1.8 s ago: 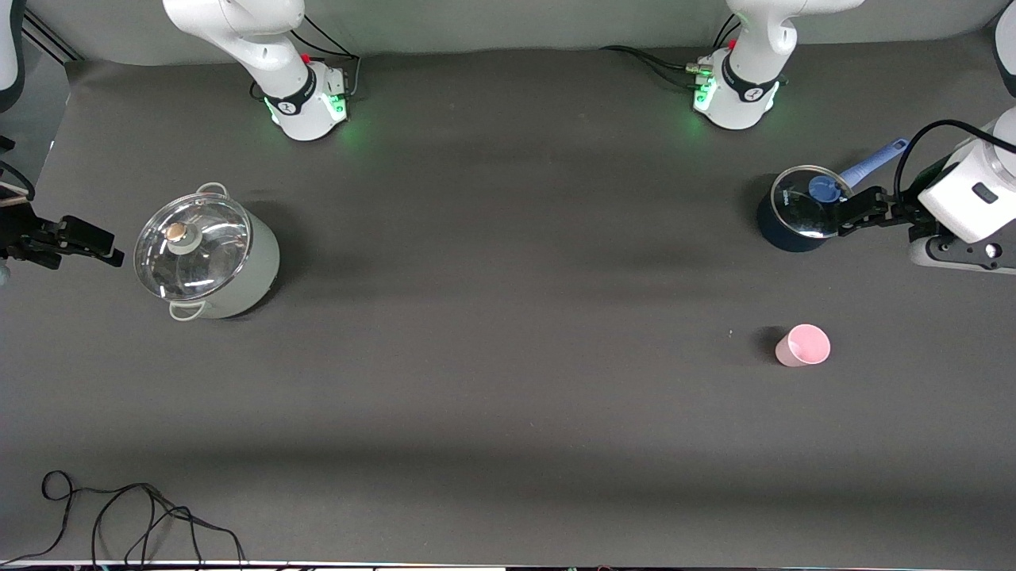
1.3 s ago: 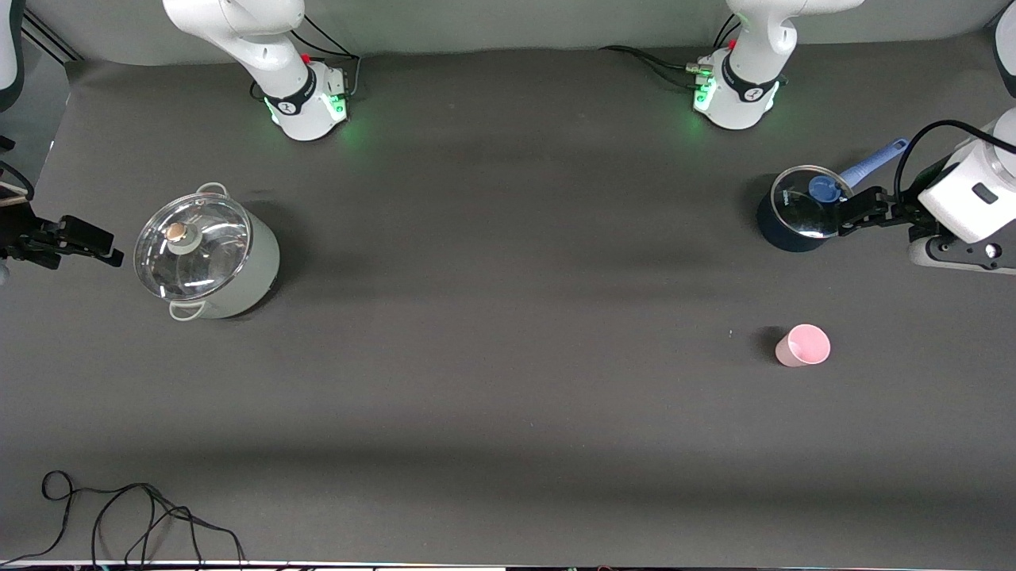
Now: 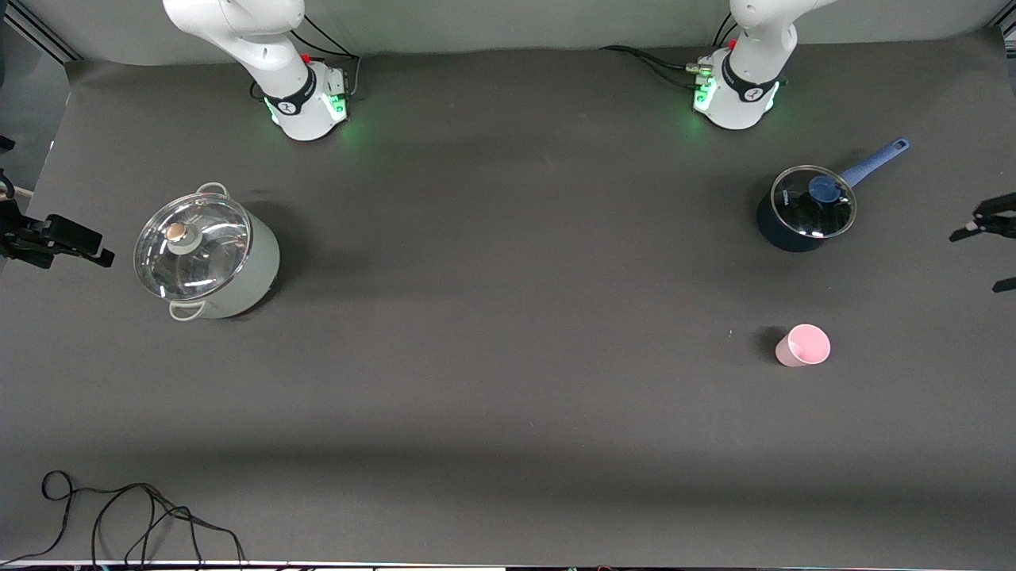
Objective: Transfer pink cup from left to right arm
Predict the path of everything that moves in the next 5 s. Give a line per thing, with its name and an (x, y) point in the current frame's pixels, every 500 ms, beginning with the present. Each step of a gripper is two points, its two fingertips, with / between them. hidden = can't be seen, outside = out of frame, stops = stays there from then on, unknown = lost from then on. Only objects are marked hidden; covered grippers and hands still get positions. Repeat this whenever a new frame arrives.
pink cup: (803, 346) (803, 346) (803, 346) (803, 346) (803, 346) (803, 346) (801, 348) (794, 354) (764, 360) (671, 368) (575, 378)
robot's left gripper: (953, 240)/(993, 286) (953, 267)/(975, 317) (897, 287)/(907, 334) (846, 297)/(857, 339) (830, 307)/(841, 348) (810, 322)/(823, 363) (791, 334)/(803, 376) (776, 343)/(785, 373) (744, 349)/(752, 378) (653, 356)/(657, 387) (555, 371)/(561, 404)

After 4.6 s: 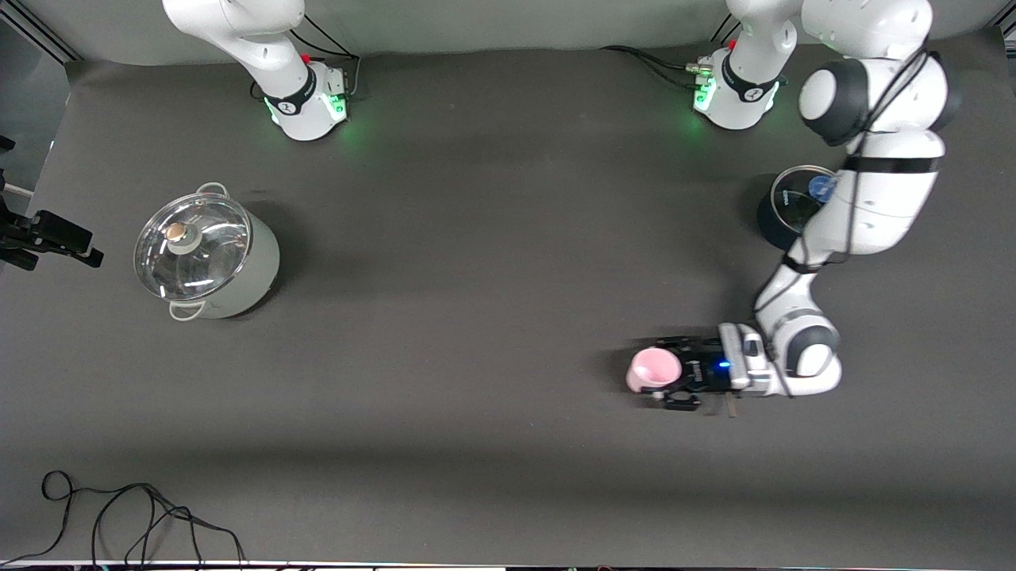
pink cup: (652, 370) (559, 376) (484, 355) (410, 333) (364, 297) stops
robot's left gripper: (633, 359)/(637, 390) (537, 371)/(545, 404) (470, 363)/(482, 398) (391, 327)/(406, 363) (346, 289)/(362, 325) stops
robot's right gripper: (37, 264)/(98, 262) (40, 260)/(100, 258) (45, 250)/(98, 261) (99, 218)/(130, 253) (213, 209)/(243, 250) (273, 210)/(306, 253) (304, 251)/(338, 294) (326, 260)/(360, 301) (338, 263)/(367, 296) (346, 280)/(352, 287) (349, 283)/(350, 284)

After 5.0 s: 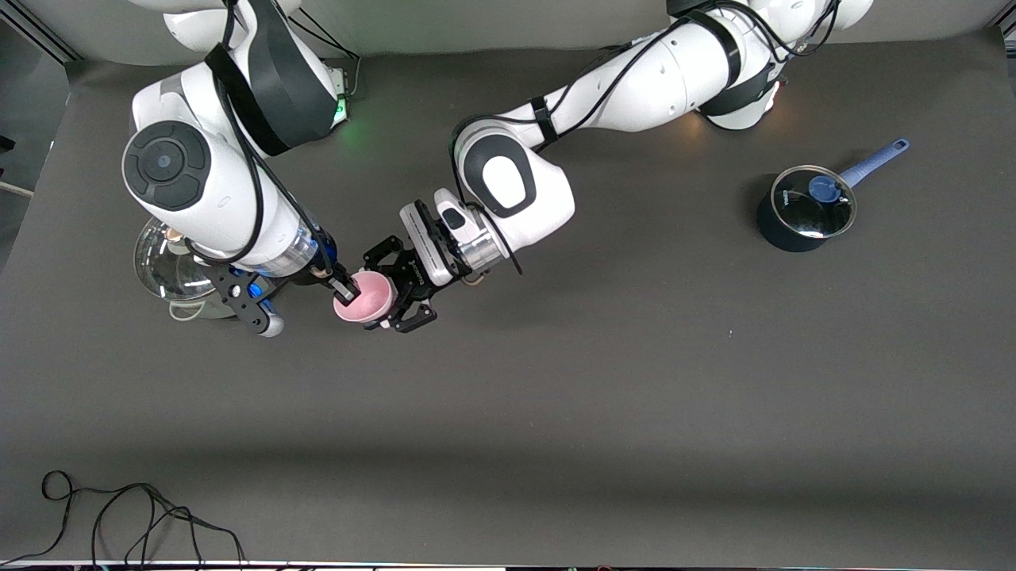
pink cup: (364, 297) (344, 313) (216, 333) (95, 349) (94, 356) (167, 393) (200, 403) stops
robot's left gripper: (348, 293)/(363, 329) (364, 306)/(383, 353) (430, 376)/(442, 424) (492, 381)/(490, 425) (543, 361)/(528, 406) (608, 307)/(600, 360) (679, 262)/(704, 316) (715, 274)/(770, 304) (798, 268)/(860, 288) (900, 257)/(968, 265) (853, 242)/(922, 255)
robot's right gripper: (349, 284)/(350, 285) (339, 299)/(340, 301) (227, 331)/(228, 332) (61, 338)/(62, 338) (53, 356)/(54, 356) (145, 397)/(146, 397) (176, 405)/(177, 405) (181, 406)/(186, 406) (163, 407)/(200, 405) (114, 383)/(161, 380) (52, 317)/(105, 312)

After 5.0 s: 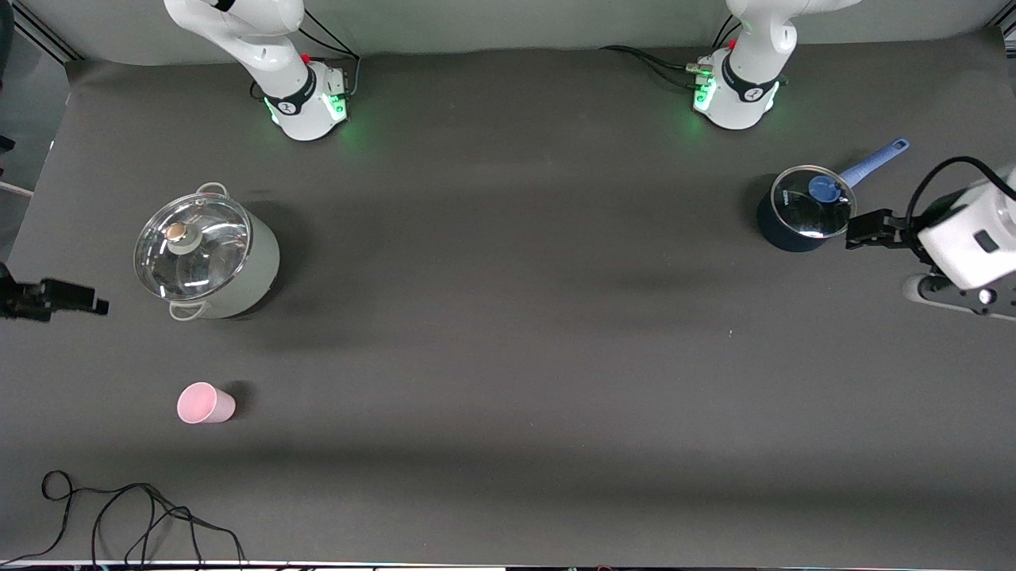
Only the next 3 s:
robot's left gripper: (851, 242)/(919, 255) (815, 230)/(879, 242) (782, 223)/(846, 233) (791, 232)/(857, 246) (798, 243)/(864, 257) stops
robot's right gripper: (51, 313)/(104, 307) (61, 277)/(112, 271) (66, 279)/(119, 271) (64, 276)/(120, 273) (68, 270)/(125, 268) (77, 271)/(134, 269) (77, 271)/(134, 269)

